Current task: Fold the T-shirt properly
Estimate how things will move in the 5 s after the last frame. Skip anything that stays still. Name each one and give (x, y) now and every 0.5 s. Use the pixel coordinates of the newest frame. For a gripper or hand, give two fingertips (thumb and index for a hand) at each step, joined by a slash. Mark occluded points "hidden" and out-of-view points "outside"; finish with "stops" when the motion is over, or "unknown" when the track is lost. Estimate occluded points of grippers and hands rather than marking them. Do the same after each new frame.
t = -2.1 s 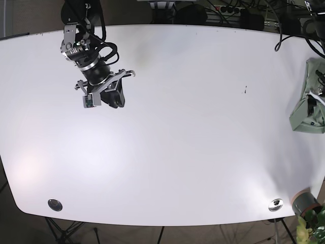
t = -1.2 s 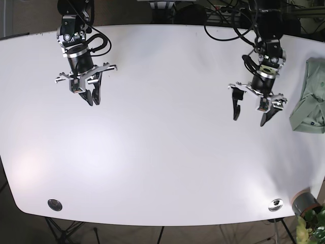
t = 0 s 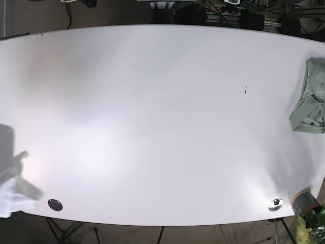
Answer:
white printed T-shirt: (10, 178) (129, 121) stops
robot's left gripper: (228, 4)/outside (225, 20)/(201, 13) (226, 37)/(202, 30) (226, 64)/(203, 57) (229, 76)/(202, 68) (230, 85)/(204, 77) (231, 99)/(204, 92) (231, 101)/(204, 93) (231, 102)/(204, 94) (230, 100)/(203, 92) (230, 99)/(203, 92)
robot's right gripper: (94, 6)/(93, 6) (94, 16)/(93, 16) (93, 34)/(91, 34) (97, 58)/(88, 59) (105, 78)/(89, 82) (120, 106)/(99, 114) (96, 129)/(76, 133) (86, 127)/(67, 128) (91, 103)/(75, 102) (95, 77)/(79, 76) (102, 81)/(87, 79)

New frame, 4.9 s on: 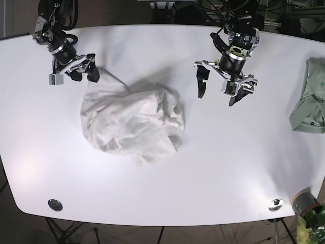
white printed T-shirt: (131, 120) (131, 121) (131, 124) (119, 134) (87, 151) (87, 196) (133, 202) (136, 209) (133, 170) (138, 160) (136, 155)
folded green shirt: (312, 99) (312, 99) (312, 99) (312, 99) (312, 99) (311, 98) (263, 157) hidden hidden hidden hidden
human hand: outside outside outside outside (295, 186)/(298, 173) (320, 128)/(324, 112) (272, 186)/(271, 171) outside outside outside outside
robot's left gripper: (230, 99)/(203, 92) (232, 99)/(205, 91) (231, 100)/(205, 92) (231, 100)/(204, 93) (231, 101)/(204, 93) (232, 106)/(205, 98) (234, 112)/(206, 104) (233, 112)/(206, 104) (235, 116)/(207, 108) (245, 126)/(217, 119) (244, 128)/(216, 120)
robot's right gripper: (97, 80)/(82, 78) (104, 86)/(93, 84) (95, 91)/(94, 91) (71, 155)/(70, 155) (47, 222)/(46, 222) outside outside outside (80, 225)/(78, 226) (73, 156)/(72, 157) (91, 102)/(90, 103)

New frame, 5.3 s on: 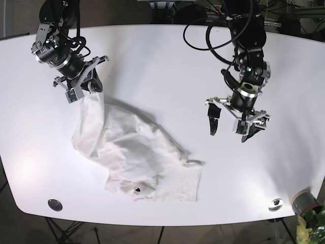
white printed T-shirt: (134, 152) (134, 152) (134, 152) (143, 146) (156, 136) (172, 117) (176, 106) (176, 106) (176, 105) stops
robot's left gripper: (244, 144)/(216, 138) (213, 166)/(189, 158) (190, 166)/(169, 160) (179, 157)/(170, 156) (199, 137)/(198, 137) (215, 111)/(215, 111) (232, 112)/(214, 101) (235, 111)/(215, 100) (238, 108)/(218, 97) (243, 108)/(223, 98) (243, 108)/(223, 98)
robot's right gripper: (99, 90)/(98, 90) (100, 88)/(98, 88) (101, 89)/(100, 90) (103, 90)/(102, 90) (104, 84)/(103, 85) (105, 57)/(104, 57) (111, 57)/(92, 62) (98, 98)/(77, 104) (138, 119)/(118, 132) (169, 142)/(153, 157) (194, 145)/(179, 160)

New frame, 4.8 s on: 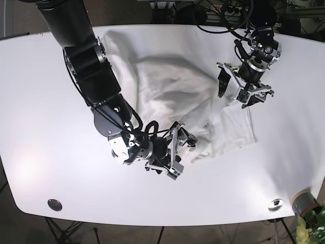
white printed T-shirt: (176, 103) (176, 103) (176, 103) (176, 103) (176, 103) (173, 119) (163, 158) (153, 192) (152, 198) (153, 181) (153, 176)
robot's left gripper: (243, 107)/(223, 98) (243, 107)/(223, 98) (242, 105)/(222, 95) (242, 105)/(223, 95) (242, 103)/(223, 93) (243, 111)/(223, 101) (240, 123)/(219, 113) (226, 136)/(204, 125) (231, 150)/(208, 142) (211, 164)/(190, 157) (193, 162)/(174, 156)
robot's right gripper: (191, 142)/(176, 158) (206, 137)/(193, 153) (198, 141)/(183, 155) (197, 145)/(185, 155) (191, 148)/(189, 149) (192, 178)/(191, 179) (163, 241)/(161, 242) outside outside (135, 237)/(134, 238) (117, 214)/(116, 215)

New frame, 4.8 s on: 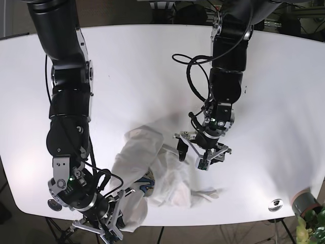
white printed T-shirt: (151, 178) (155, 173) (152, 173) (150, 171) (160, 193) (183, 221) (177, 216) (173, 178) (179, 145) (189, 119) (190, 111)
robot's left gripper: (203, 167)/(183, 161) (190, 163)/(171, 159) (184, 161)/(178, 160) (201, 159)/(200, 158) (231, 206)/(230, 206) outside outside (287, 198)/(286, 198) (281, 141)/(280, 141) (288, 96)/(287, 96) (291, 85)/(290, 85)
robot's right gripper: (121, 224)/(120, 225) (116, 204)/(115, 204) (101, 199)/(100, 200) (86, 202)/(85, 202) (74, 239)/(73, 240) outside outside (64, 186)/(63, 186) (69, 129)/(68, 129) (75, 94)/(74, 95) (79, 82)/(78, 82)

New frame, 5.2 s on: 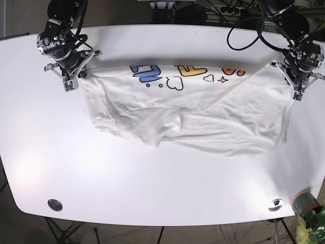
robot's left gripper: (292, 85)/(291, 85) (291, 79)/(286, 77) (295, 87)/(279, 81) (297, 95)/(280, 89) (297, 96)/(280, 91) (298, 97)/(281, 91) (299, 110)/(282, 106) (303, 137)/(282, 138) (296, 138)/(279, 143) (284, 140)/(267, 145) (265, 140)/(263, 140)
robot's right gripper: (83, 75)/(81, 76) (95, 64)/(82, 66) (92, 82)/(73, 85) (85, 102)/(67, 105) (91, 114)/(75, 115) (105, 113)/(90, 114) (102, 116)/(101, 116) stops

